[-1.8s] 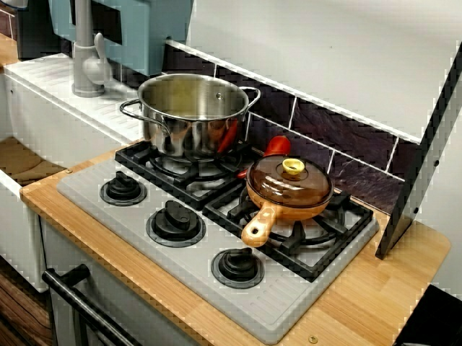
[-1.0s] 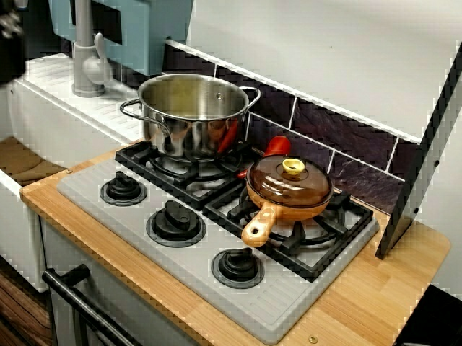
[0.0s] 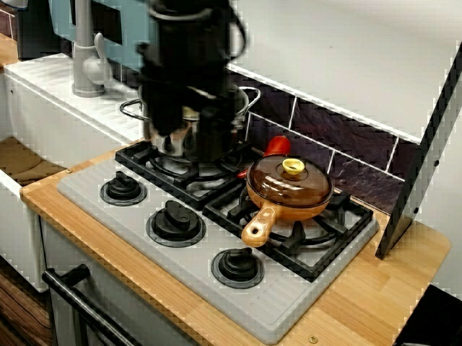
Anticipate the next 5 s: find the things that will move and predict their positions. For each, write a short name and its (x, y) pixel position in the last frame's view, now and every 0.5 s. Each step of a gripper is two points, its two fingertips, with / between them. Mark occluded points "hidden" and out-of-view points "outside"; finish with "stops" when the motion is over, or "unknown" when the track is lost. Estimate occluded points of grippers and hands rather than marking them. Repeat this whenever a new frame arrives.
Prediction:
black robot gripper: (165, 133)/(210, 158) (219, 120)/(262, 139) (239, 113)/(281, 131) (241, 119)/(282, 136) (247, 127)/(289, 145) (263, 136)/(306, 155) (281, 149)/(321, 171) (286, 154)/(325, 178) (282, 155)/(321, 178) (280, 155)/(317, 178) (278, 156)/(315, 178)

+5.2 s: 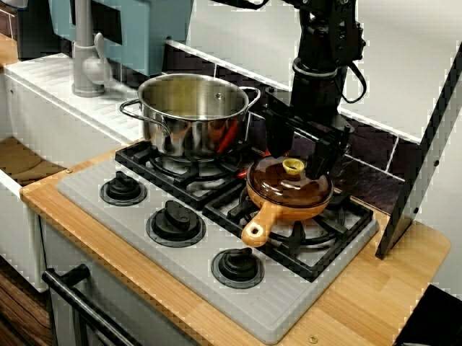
glass lid with yellow knob: (290, 180) (290, 180) (291, 182) (286, 186) (294, 152) (284, 119) (253, 90) (228, 82) (211, 89) (184, 80) (166, 83)
orange frying pan: (286, 196) (286, 196) (286, 198) (281, 202) stops
black robot gripper: (278, 156)/(314, 178) (277, 159)/(314, 181) (282, 164)/(306, 179) (279, 169)/(298, 180) (285, 135)/(306, 144) (274, 102)/(295, 108) (242, 74)/(263, 79) (215, 66)/(236, 70) (197, 72)/(217, 77) (169, 64)/(189, 69) (151, 67)/(170, 73)

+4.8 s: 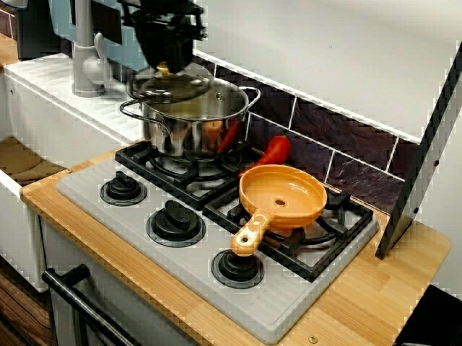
glass lid with yellow knob: (170, 83) (158, 83) (148, 86) (149, 93) (153, 99) (159, 99) (161, 99) (152, 106) (98, 142) (46, 177) hidden
black robot gripper: (156, 67)/(175, 72) (144, 67)/(163, 73) (135, 70)/(154, 77) (135, 77)/(154, 84) (141, 84)/(160, 92) (140, 84)/(173, 95) (140, 84)/(176, 96) (148, 78)/(188, 89) (154, 75)/(195, 86) (159, 74)/(200, 85) (160, 78)/(200, 88)

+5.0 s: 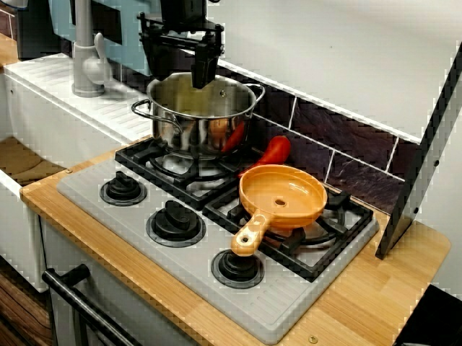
black robot gripper: (160, 78)/(200, 88) (169, 69)/(211, 78) (191, 68)/(230, 78) (199, 71)/(229, 84) (197, 83)/(223, 97) (197, 96)/(220, 112) (197, 105)/(219, 122) (184, 114)/(204, 131) (174, 120)/(194, 136) (174, 118)/(195, 133) (173, 114)/(198, 128)

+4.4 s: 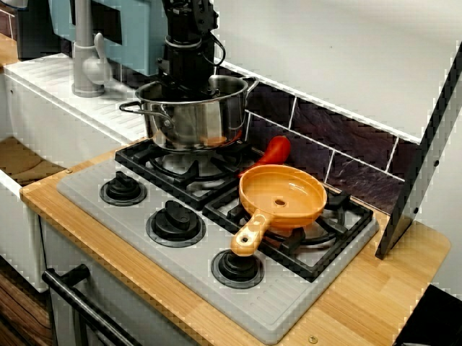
black robot gripper: (174, 119)/(195, 134) (173, 115)/(197, 129) (172, 111)/(199, 125) (171, 107)/(202, 120) (175, 104)/(207, 115) (180, 101)/(212, 111) (186, 98)/(218, 107) (190, 99)/(221, 106) (192, 104)/(224, 111) (194, 111)/(225, 117) (187, 113)/(219, 117)

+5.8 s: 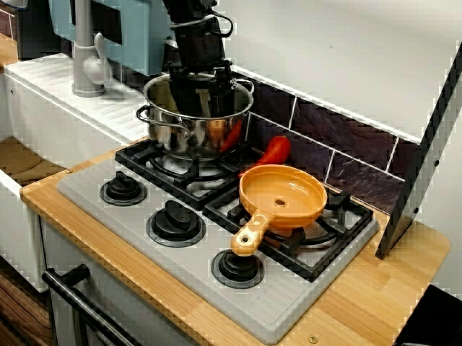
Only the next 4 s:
yellow toy corn: hidden hidden hidden hidden hidden hidden hidden (208, 110) (211, 97)
black robot gripper: (191, 118)/(222, 120) (191, 116)/(222, 118) (194, 123)/(227, 123) (201, 126)/(232, 127) (196, 131)/(228, 134) (196, 134)/(224, 138) (193, 123)/(222, 130) (191, 108)/(222, 118) (195, 95)/(225, 105)

